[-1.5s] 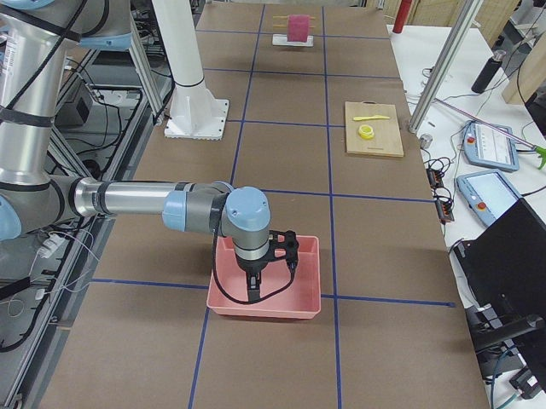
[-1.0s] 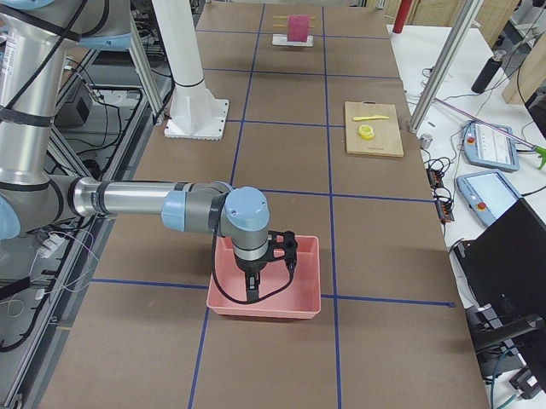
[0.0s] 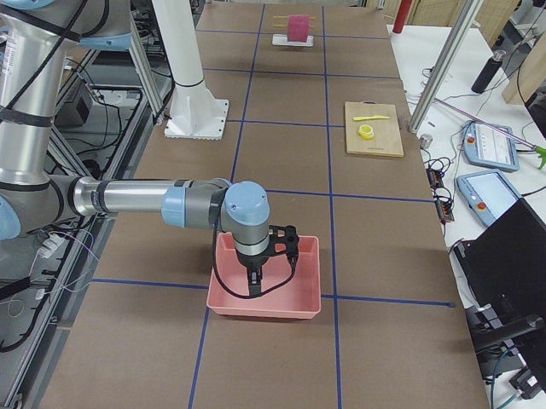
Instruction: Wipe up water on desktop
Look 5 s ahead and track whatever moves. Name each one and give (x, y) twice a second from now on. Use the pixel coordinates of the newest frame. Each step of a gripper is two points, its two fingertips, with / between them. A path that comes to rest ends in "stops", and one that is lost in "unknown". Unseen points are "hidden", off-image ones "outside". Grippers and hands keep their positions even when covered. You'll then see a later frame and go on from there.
pink cloth: (298, 28) (298, 28) (298, 28) (298, 28) (298, 28) (298, 28) (298, 28) (299, 27) (301, 26) (307, 29) (304, 56)
robot's left gripper: outside outside/(294, 2) (295, 2)/(294, 7) (300, 6)/(299, 12) (302, 10)/(301, 16) (301, 14)/(299, 19) (300, 16)/(299, 21) (300, 19)/(300, 20) (301, 16)/(301, 16) (309, 17)/(309, 17) (308, 49)/(308, 49)
robot's right gripper: (256, 261)/(257, 291) (256, 259)/(257, 290) (254, 254)/(255, 286) (255, 250)/(256, 281) (254, 250)/(255, 282) (254, 251)/(254, 283) (253, 252)/(253, 283) (252, 254)/(252, 285) (254, 253)/(254, 284) (260, 247)/(263, 278) (268, 224)/(277, 252)

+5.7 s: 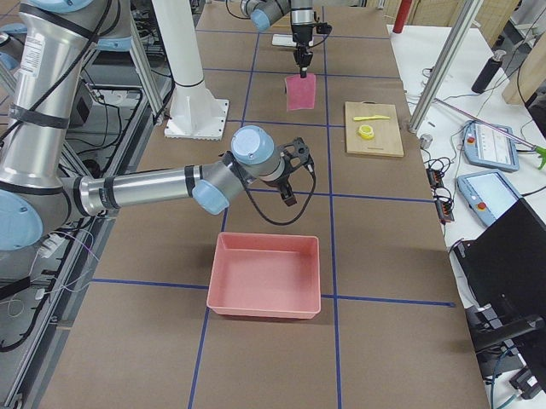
pink cloth: (300, 92) (301, 101) (302, 110) (306, 114) (308, 117) (308, 118) (306, 118) (305, 118) (303, 118) (299, 117) (293, 116)
robot's left gripper: (303, 80)/(303, 80) (294, 87)/(295, 87) (305, 100)/(306, 100) (309, 103)/(310, 103) (310, 105)/(310, 105) (309, 107)/(310, 107) (308, 105)/(309, 105) (305, 105)/(305, 105) (303, 103)/(303, 103) (301, 104)/(302, 104) (302, 92)/(311, 92)
robot's right gripper: (281, 172)/(292, 197) (278, 120)/(292, 142) (278, 107)/(294, 125) (281, 105)/(297, 122) (283, 105)/(298, 120) (283, 104)/(298, 118) (286, 103)/(300, 116) (290, 103)/(304, 115) (296, 106)/(301, 111) (298, 107)/(299, 108) (296, 107)/(297, 108)

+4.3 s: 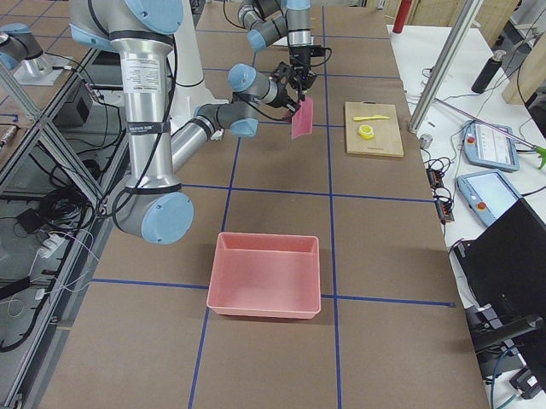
pink cloth: (302, 118) (296, 117) (289, 116) (283, 115) (276, 130) (271, 134) (268, 135) (267, 137) (271, 140) stops
robot's left gripper: (301, 104)/(302, 104) (301, 101)/(302, 102) (310, 72)/(326, 68) (315, 49)/(328, 46) (315, 39)/(325, 38) (317, 33)/(323, 33) (319, 26)/(324, 27) (319, 25)/(323, 26) (317, 25)/(320, 28) (314, 17)/(316, 21) (313, 16)/(315, 20)
robot's right gripper: (297, 107)/(299, 109) (298, 107)/(298, 108) (291, 108)/(292, 109) (281, 103)/(281, 103) (274, 124)/(274, 125) (275, 161)/(275, 162) (274, 152)/(274, 153) (269, 123)/(268, 123) (273, 144)/(273, 145) (271, 141)/(271, 142) (275, 134)/(275, 135)

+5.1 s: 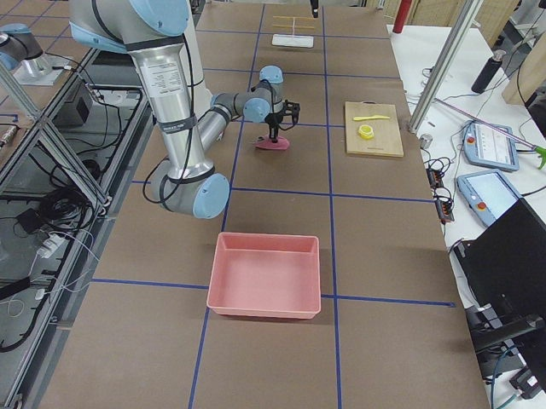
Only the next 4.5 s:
pink cloth: (272, 143) (266, 183) (259, 223) (254, 257) (255, 269) (256, 282) (256, 288) stops
robot's left gripper: (313, 17)/(315, 20) (313, 16)/(314, 19) (313, 15)/(313, 18) (312, 15)/(313, 18) (313, 15)/(313, 18) (317, 1)/(314, 8) outside outside outside outside
robot's right gripper: (275, 141)/(275, 142) (274, 176)/(274, 177) (268, 210)/(268, 211) (255, 250)/(256, 252) (251, 256)/(255, 269) (250, 243)/(258, 271) (255, 242)/(260, 269) (261, 242)/(264, 270) (265, 240)/(268, 269) (268, 237)/(273, 266)

